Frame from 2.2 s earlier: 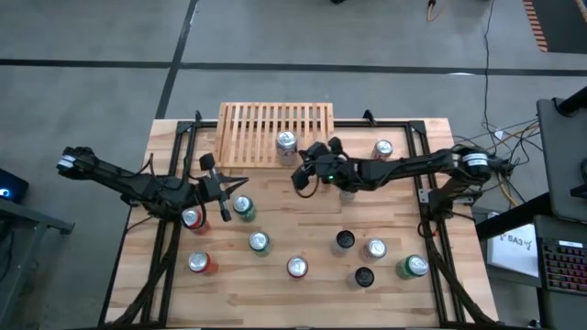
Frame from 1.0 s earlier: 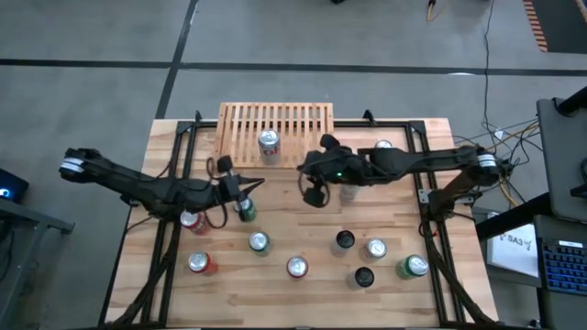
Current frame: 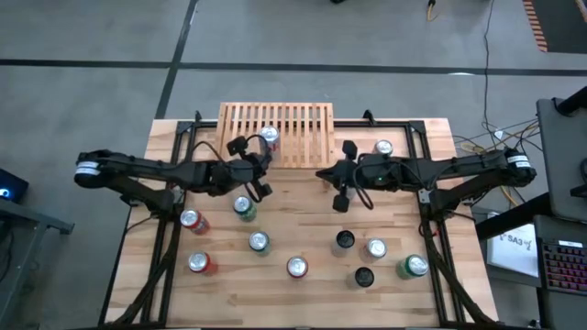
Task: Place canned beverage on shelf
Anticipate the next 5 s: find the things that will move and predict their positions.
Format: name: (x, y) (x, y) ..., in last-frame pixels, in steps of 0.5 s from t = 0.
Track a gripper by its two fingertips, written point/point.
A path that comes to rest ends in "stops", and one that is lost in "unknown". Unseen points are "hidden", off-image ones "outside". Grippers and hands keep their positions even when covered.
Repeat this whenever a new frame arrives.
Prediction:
robot's left gripper: (271, 156)/(271, 156) (267, 157)/(267, 157) (275, 191)/(275, 191) (259, 127)/(259, 127) (266, 105)/(266, 105) (272, 113)/(272, 113) (268, 116)/(268, 116) (270, 116)/(270, 116) (267, 121)/(267, 121) stops

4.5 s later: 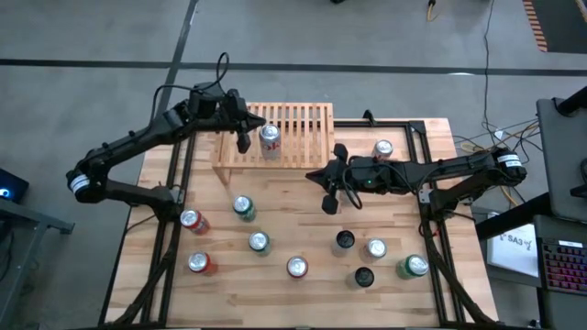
robot's left gripper: (266, 121)/(266, 121) (265, 124)/(265, 124) (262, 148)/(262, 148) (254, 207)/(254, 207) (239, 214)/(239, 214) (220, 210)/(220, 210) stops
robot's right gripper: (306, 176)/(306, 176) (306, 176)/(306, 176) (303, 185)/(303, 185) (303, 198)/(303, 198) (285, 208)/(285, 208) (283, 210)/(283, 210) (339, 194)/(339, 194) (350, 174)/(350, 174) (352, 171)/(354, 170) (345, 176)/(358, 167) (346, 178)/(361, 170)

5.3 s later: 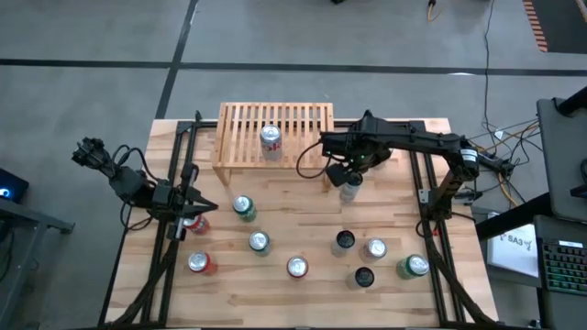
tall white can with black top: (349, 187) (349, 187) (349, 187) (349, 187) (349, 187) (349, 187) (349, 187) (351, 187) (351, 186) (340, 188) (328, 190)
robot's left gripper: (218, 208)/(218, 208) (218, 208)/(218, 208) (218, 208)/(218, 208) (218, 208)/(218, 208) (218, 208)/(218, 208) (218, 208)/(218, 208) (218, 208)/(218, 208) (218, 208)/(218, 208) (218, 208)/(218, 208) (222, 211)/(222, 211) (232, 219)/(232, 219)
robot's right gripper: (347, 178)/(362, 169) (350, 182)/(365, 173) (350, 180)/(365, 171) (347, 179)/(363, 172) (348, 180)/(363, 173) (346, 178)/(361, 171) (345, 180)/(360, 173) (346, 182)/(362, 175) (348, 187)/(361, 180) (345, 187)/(356, 178) (332, 193)/(338, 179)

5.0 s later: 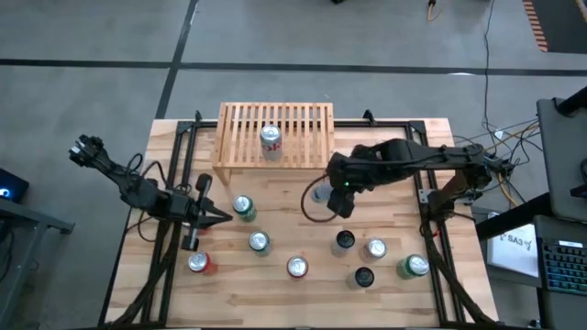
tall white can with black top: (328, 190) (301, 200) (294, 199) (293, 197) (292, 196) (291, 197) (283, 204) (254, 204) (246, 204) stops
robot's left gripper: (232, 219)/(232, 219) (247, 220)/(247, 220) (270, 203)/(274, 217) (284, 192)/(293, 214) (284, 186)/(295, 205) (285, 190)/(293, 203) (277, 193)/(285, 207) (257, 194)/(260, 213) (252, 193)/(255, 212) (253, 194)/(256, 212) (251, 184)/(256, 213)
robot's right gripper: (332, 193)/(338, 179) (309, 206)/(309, 189) (303, 204)/(302, 187) (302, 202)/(302, 184) (295, 201)/(298, 184) (292, 204)/(295, 181) (297, 193)/(300, 164) (286, 207)/(287, 179) (256, 217)/(259, 188) (239, 213)/(243, 188) (241, 207)/(245, 188)

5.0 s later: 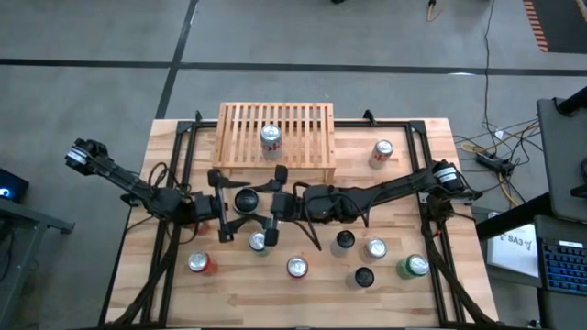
tall white can with black top: (247, 203) (267, 176) (287, 150) (310, 141) stops
robot's left gripper: (251, 184)/(256, 213) (245, 178)/(252, 207) (243, 176)/(250, 204) (242, 175)/(250, 203) (240, 170)/(250, 197) (240, 170)/(250, 197) (240, 170)/(250, 197) (240, 170)/(250, 197) (257, 188)/(262, 215) (273, 197)/(279, 225) (280, 200)/(286, 228)
robot's right gripper: (241, 207)/(245, 188) (252, 179)/(258, 161) (279, 155)/(285, 140) (300, 139)/(308, 128) (299, 141)/(307, 130) (298, 142)/(307, 130) (297, 144)/(308, 129) (305, 136)/(316, 120) (308, 136)/(318, 118) (308, 148)/(316, 127) (312, 166)/(318, 147)

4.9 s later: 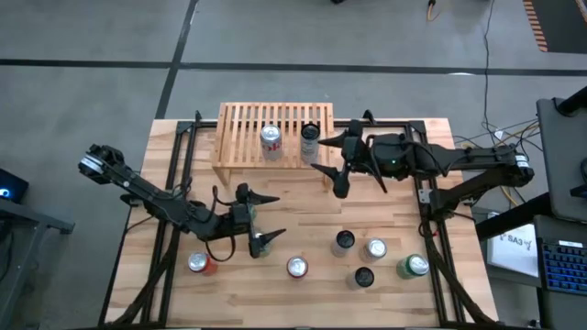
tall white can with black top: (310, 144) (310, 144) (310, 144) (310, 144) (309, 137) (309, 134) (308, 133) (308, 132) stops
robot's left gripper: (280, 200)/(286, 228) (280, 200)/(286, 229) (272, 195)/(277, 208) (260, 186)/(260, 188) (259, 187)/(259, 187) (259, 187)/(259, 187) (261, 189)/(261, 189) (263, 190)/(263, 190) (263, 189)/(263, 189) (263, 188)/(263, 188) (269, 194)/(269, 194)
robot's right gripper: (312, 164)/(317, 144) (315, 174)/(319, 160) (322, 170)/(322, 170) (317, 154)/(317, 154) (310, 147)/(310, 147) (311, 142)/(311, 142) stops

